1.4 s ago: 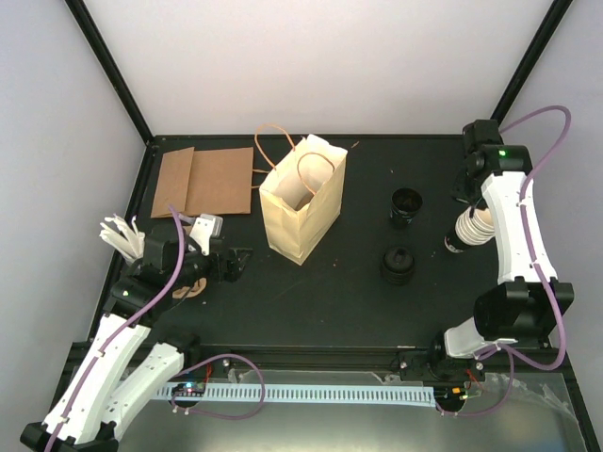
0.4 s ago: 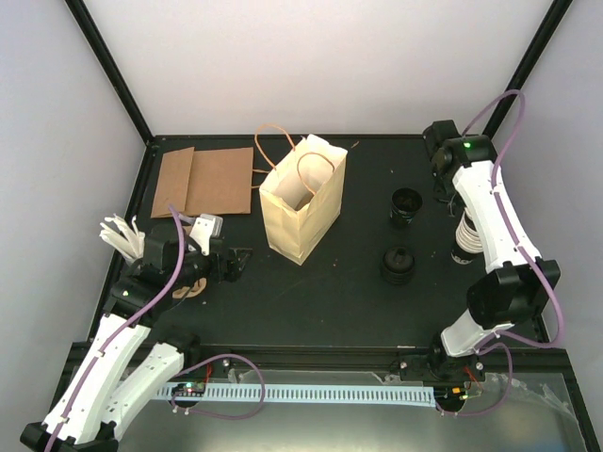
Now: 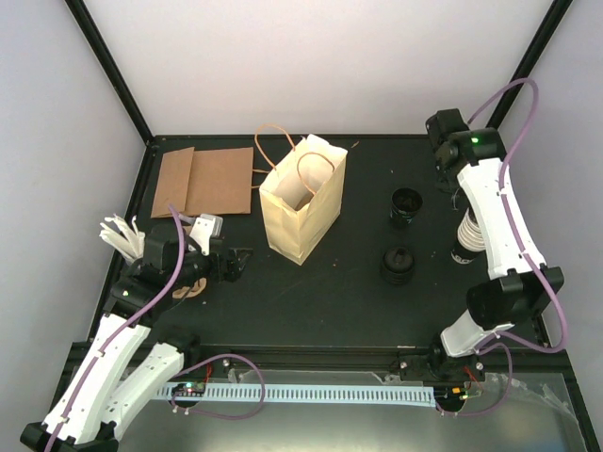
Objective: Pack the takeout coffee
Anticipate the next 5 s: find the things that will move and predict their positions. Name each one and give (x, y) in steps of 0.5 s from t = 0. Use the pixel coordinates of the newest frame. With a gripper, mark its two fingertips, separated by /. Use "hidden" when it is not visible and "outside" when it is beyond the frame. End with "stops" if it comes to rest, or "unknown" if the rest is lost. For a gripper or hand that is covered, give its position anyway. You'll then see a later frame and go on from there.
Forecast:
paper coffee cup: (473, 209) (441, 225) (409, 241) (377, 258) (352, 269) (339, 275) stops
right gripper: (456, 203)/(476, 198) (429, 218)/(445, 222) (401, 232)/(415, 246) (374, 246)/(384, 270) (344, 261)/(357, 282) (325, 269)/(339, 289) (318, 271)/(332, 290) (340, 255)/(346, 273) (371, 248)/(375, 267) (376, 252)/(386, 269) (379, 253)/(394, 269)

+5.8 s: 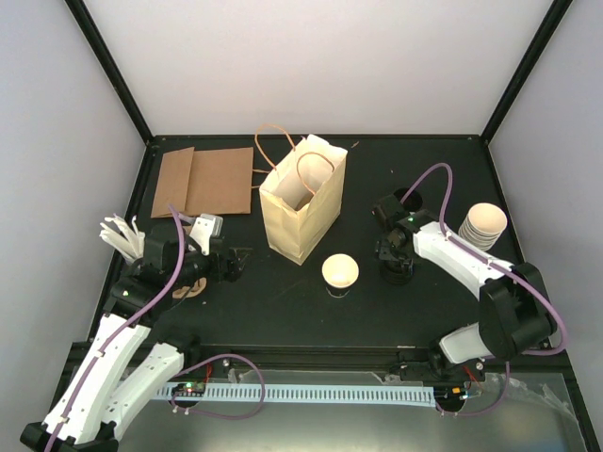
black cup lid: (399, 260) (399, 260) (399, 259) (399, 258) (397, 254) (377, 239) (376, 233) (371, 234) (364, 249) (349, 265) (344, 268)
left gripper: (252, 250)/(248, 257) (252, 250)/(248, 257) (252, 250)/(248, 257) (252, 250)/(248, 257) (252, 250)/(248, 257) (252, 249)/(248, 256) (251, 244)/(247, 253) (261, 248)/(257, 256) (274, 256)/(271, 262) (291, 265)/(288, 272) (295, 267)/(293, 274)
right gripper: (382, 252)/(401, 268) (382, 252)/(401, 268) (382, 251)/(400, 267) (383, 250)/(400, 265) (384, 245)/(396, 262) (371, 231)/(374, 253) (369, 226)/(374, 247) (363, 228)/(369, 247) (356, 245)/(363, 262) (340, 260)/(349, 276) (335, 263)/(345, 279)

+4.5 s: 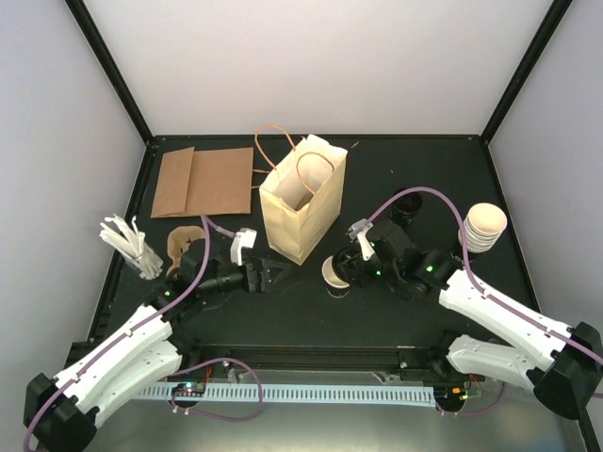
paper coffee cup: (339, 275) (338, 276) (338, 277) (334, 279) (327, 283) (321, 286) (312, 295) (307, 300) stops
black cup lid: (348, 266) (344, 268) (340, 270) (334, 273) (328, 277) (322, 280) (312, 291) (307, 297) stops
left gripper: (292, 266)/(289, 272) (296, 267)/(293, 274) (299, 269)/(296, 275) (301, 269)/(299, 275) (303, 267)/(300, 273) (304, 265)/(301, 271) (296, 271)/(293, 278) (292, 277)/(289, 283) (291, 280)/(288, 286) (290, 282)/(287, 288) (289, 285)/(286, 290)
right gripper: (339, 261)/(349, 277) (335, 263)/(345, 280) (331, 266)/(342, 282) (325, 269)/(336, 286) (318, 272)/(329, 289) (311, 276)/(322, 293) (302, 285)/(313, 302) (297, 289)/(308, 307) stops

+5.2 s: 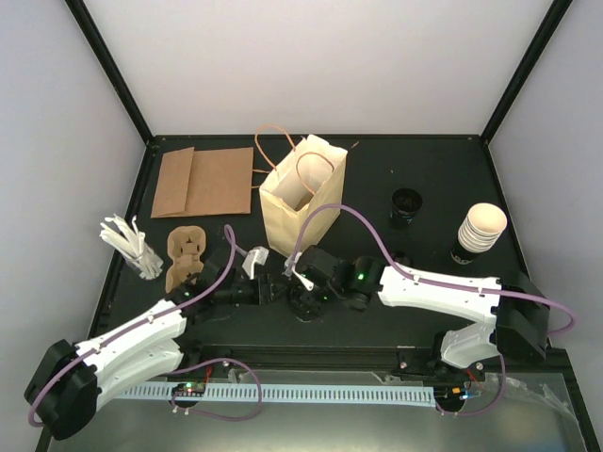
left gripper: (289, 285)/(286, 291) (286, 292)/(284, 298) (283, 305)/(281, 311) (283, 300)/(281, 306) (286, 300)/(284, 305) (287, 299)/(285, 304) (286, 295)/(284, 301) (283, 290)/(281, 296) (285, 286)/(283, 292) (292, 284)/(290, 291) (295, 287)/(293, 293)

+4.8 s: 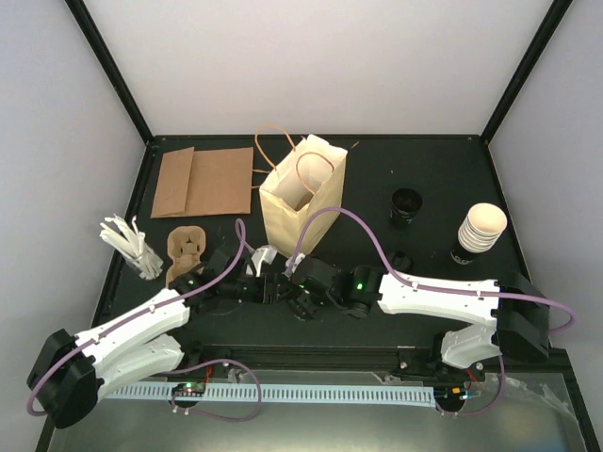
left gripper: (295, 286)/(293, 293) (296, 287)/(294, 293) (297, 288)/(295, 294) (299, 288)/(297, 295) (300, 286)/(298, 293) (297, 281)/(296, 288) (302, 285)/(298, 293) (308, 293)/(302, 302) (316, 297)/(307, 310) stops
right gripper: (293, 299)/(308, 315) (293, 299)/(309, 315) (294, 299)/(310, 315) (295, 302)/(310, 318) (295, 300)/(311, 318) (305, 300)/(318, 319) (317, 295)/(326, 313) (327, 290)/(332, 305) (327, 295)/(330, 307) stops

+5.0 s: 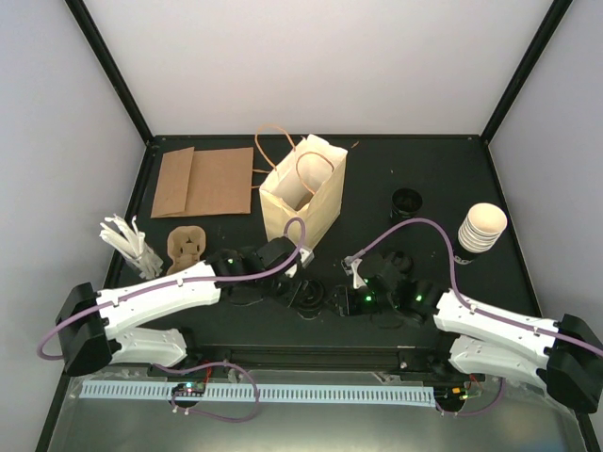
right gripper: (327, 296)/(330, 307) (326, 296)/(329, 307) (327, 294)/(330, 305) (335, 287)/(337, 300) (334, 285)/(336, 297) (333, 284)/(335, 297) (333, 283)/(334, 295) (332, 278)/(334, 290) (333, 276)/(336, 288) (336, 281)/(338, 292) (336, 289)/(338, 300)

